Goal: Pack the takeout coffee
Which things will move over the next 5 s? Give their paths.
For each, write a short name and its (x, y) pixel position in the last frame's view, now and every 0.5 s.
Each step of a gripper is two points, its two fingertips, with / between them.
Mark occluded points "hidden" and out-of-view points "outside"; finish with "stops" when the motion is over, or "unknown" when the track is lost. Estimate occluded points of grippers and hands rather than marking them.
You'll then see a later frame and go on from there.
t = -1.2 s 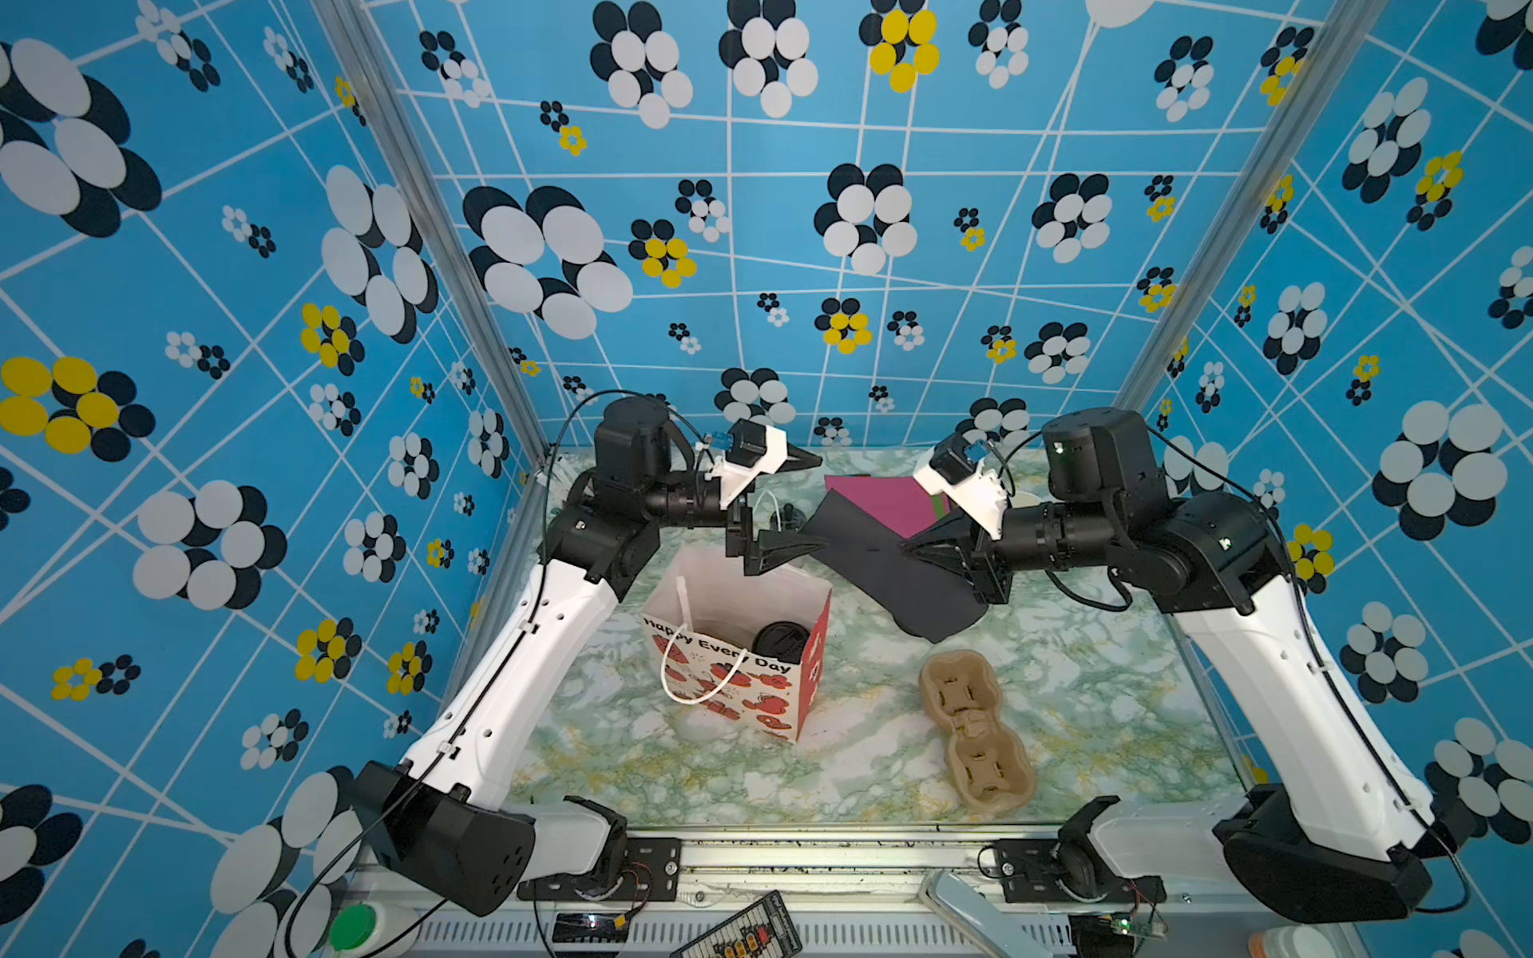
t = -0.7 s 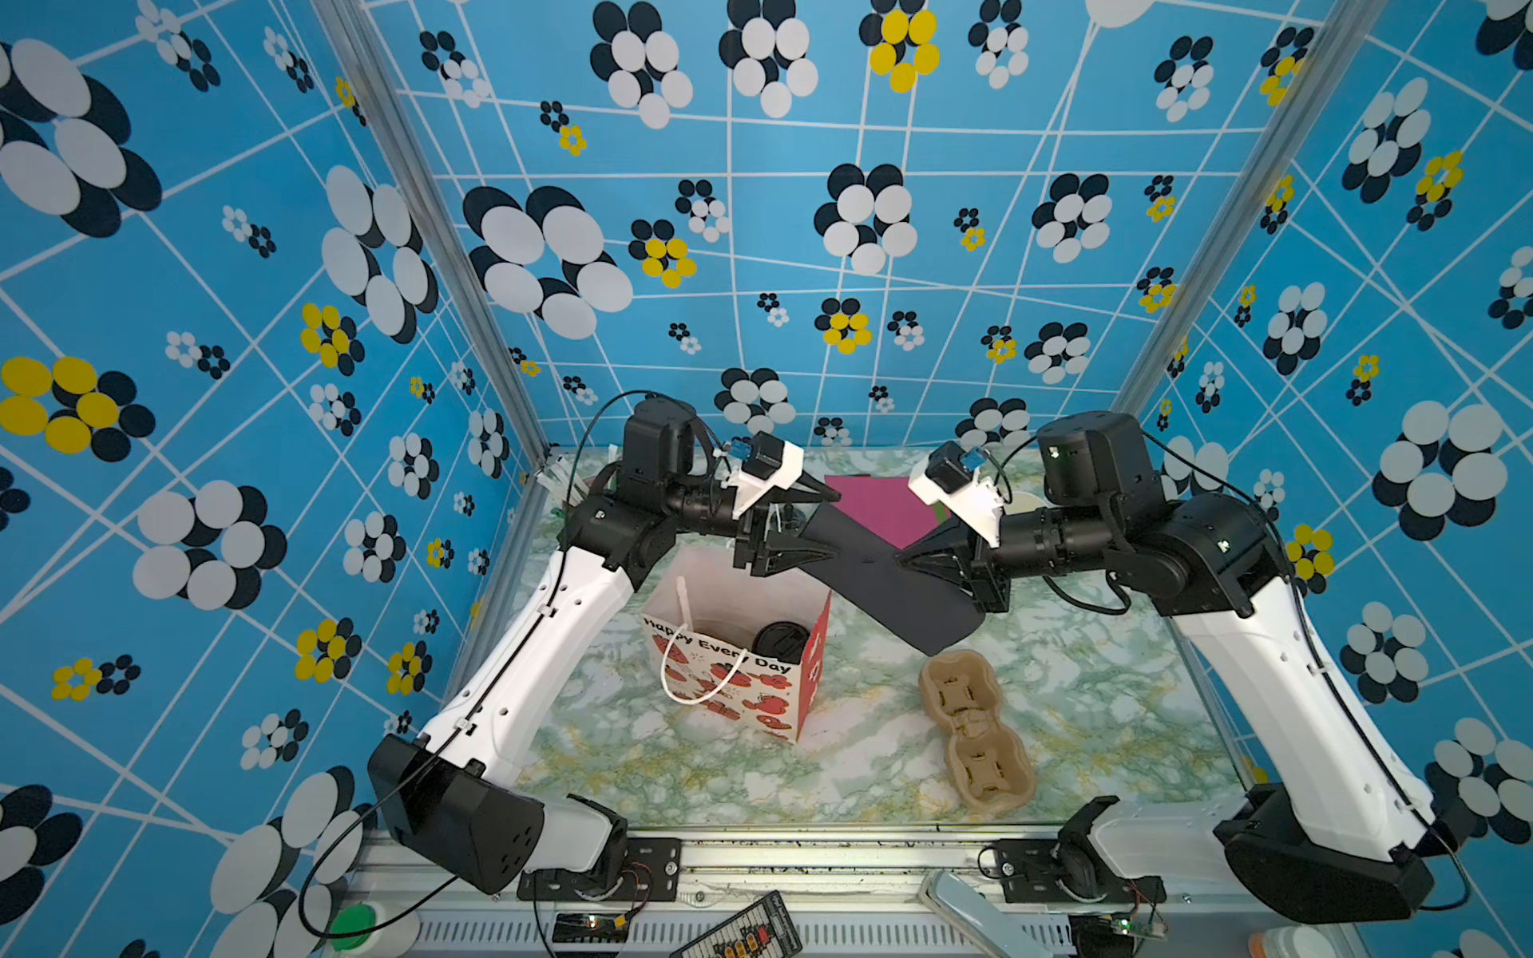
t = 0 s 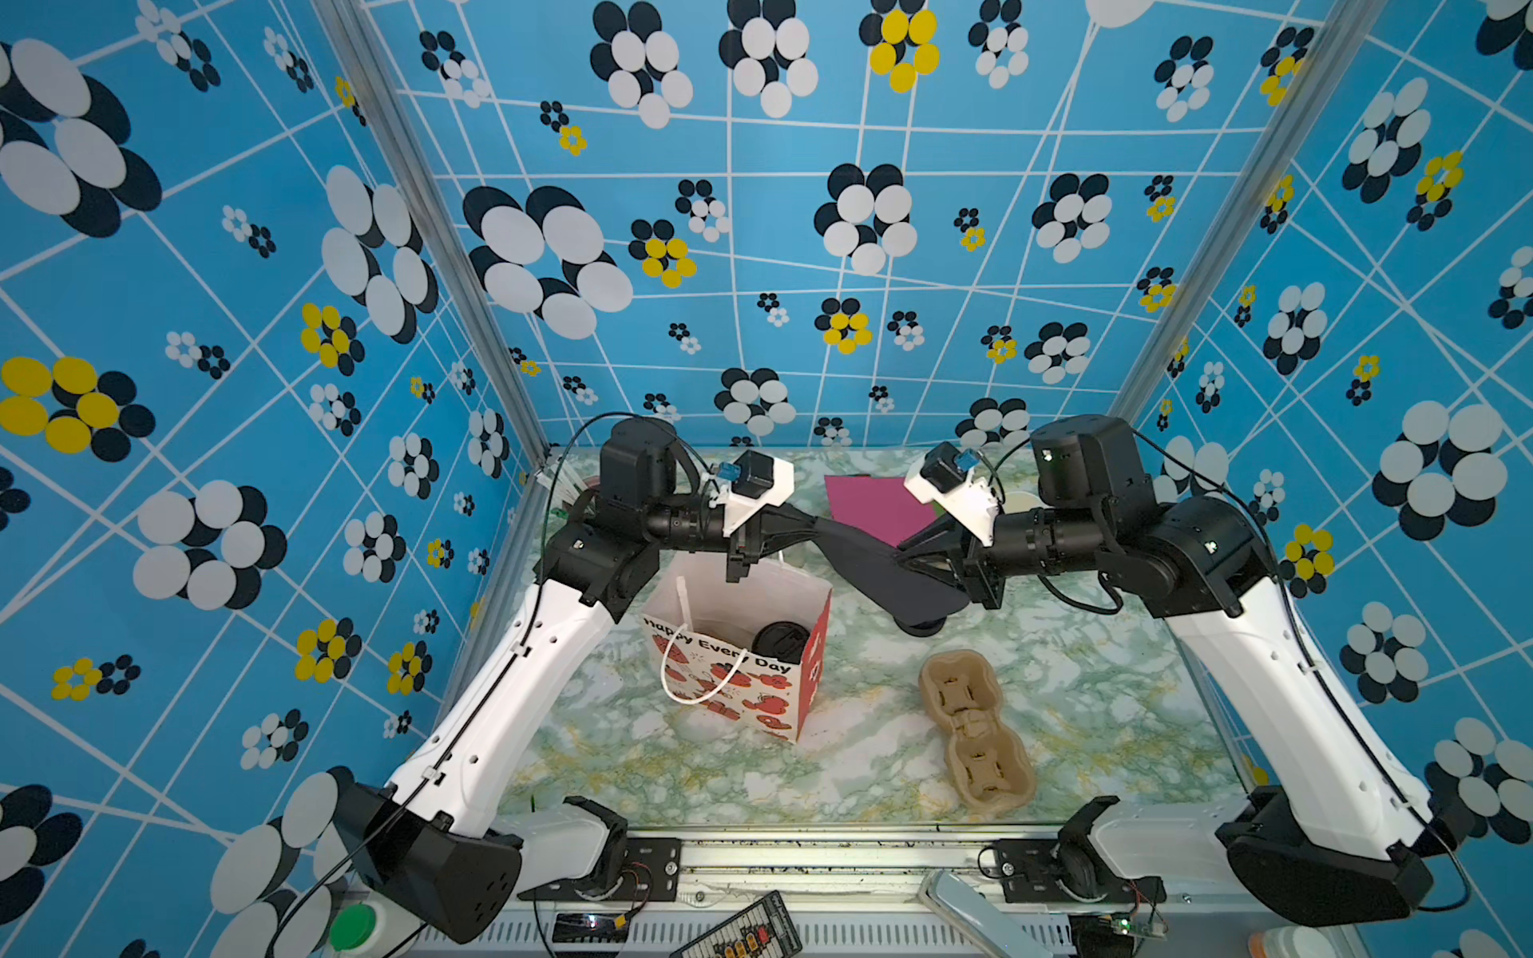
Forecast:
dark grey napkin: (886, 572) (853, 577) (778, 572) (743, 592) (722, 608) stops
robot's left gripper: (830, 527)/(830, 528) (806, 526)/(806, 527) (745, 529)/(745, 530) (709, 550)/(709, 551) (714, 569)/(715, 570) (724, 588)/(724, 589) (722, 582)/(722, 583) (704, 584)/(704, 585) (717, 594)/(717, 595) (725, 595)/(725, 596) (726, 562)/(732, 604)
robot's right gripper: (896, 562)/(899, 551) (899, 581)/(919, 534) (899, 591)/(925, 535) (896, 601)/(925, 545) (895, 607)/(924, 553) (895, 613)/(927, 557) stops

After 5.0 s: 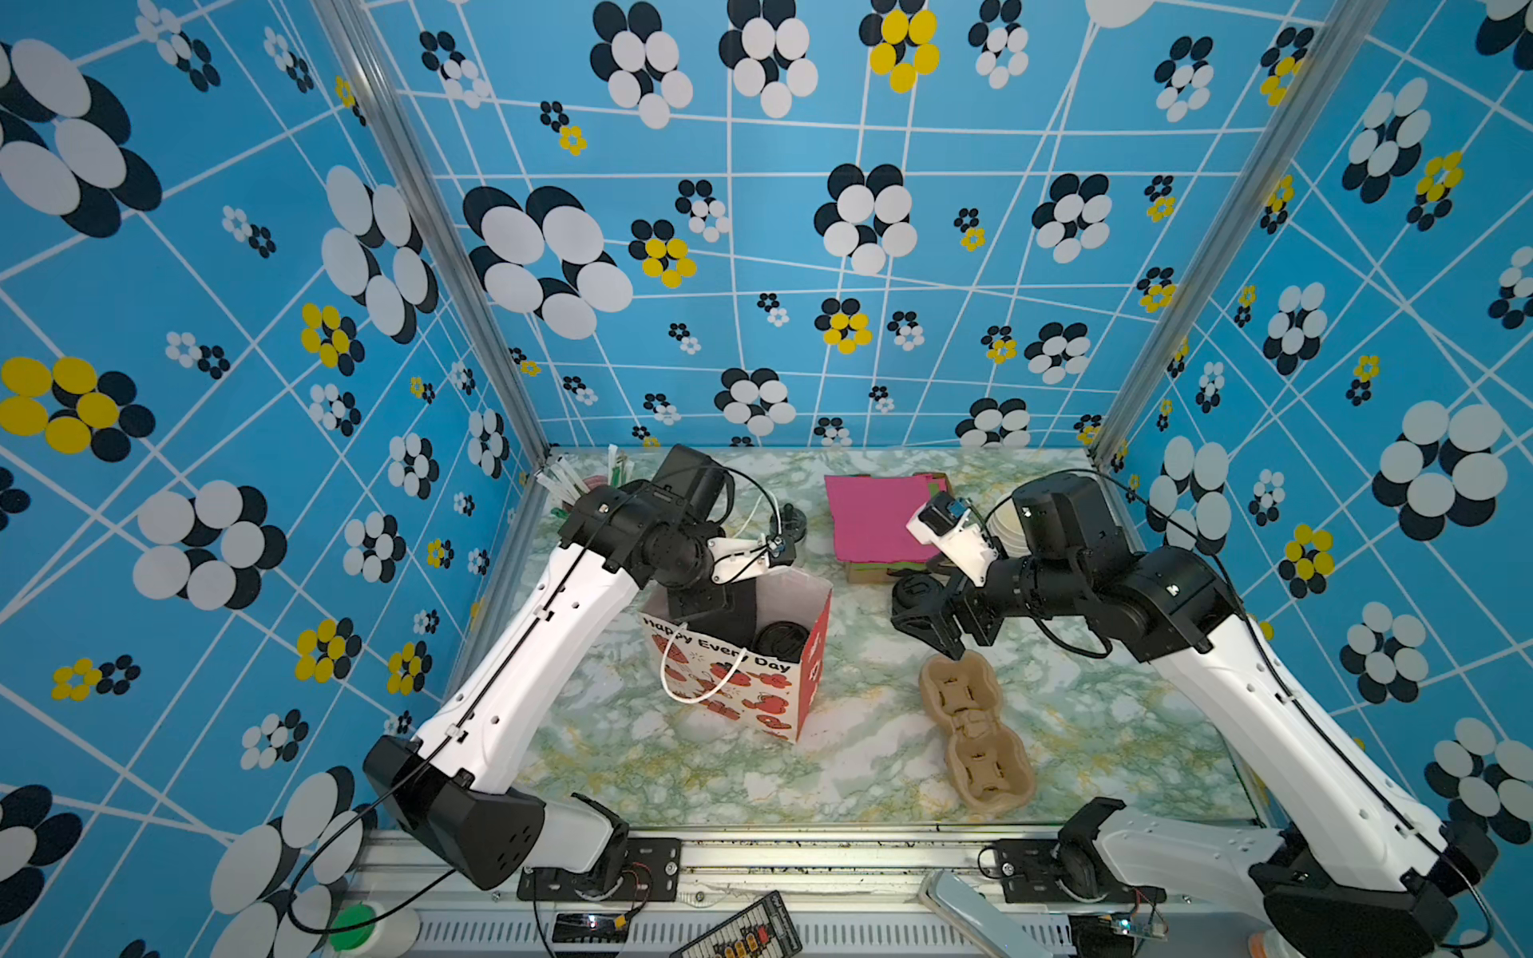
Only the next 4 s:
robot's left gripper: (727, 564)/(732, 604) (675, 483)/(721, 552) (552, 509)/(629, 523) (556, 591)/(618, 576) (545, 614)/(603, 588) (553, 597)/(613, 579) (577, 585)/(636, 575) (599, 583)/(655, 579) (606, 572)/(662, 571)
robot's right gripper: (895, 622)/(927, 568) (895, 608)/(933, 557) (929, 566)/(989, 542) (991, 583)/(1055, 587) (1008, 586)/(1069, 596) (990, 579)/(1049, 579) stops

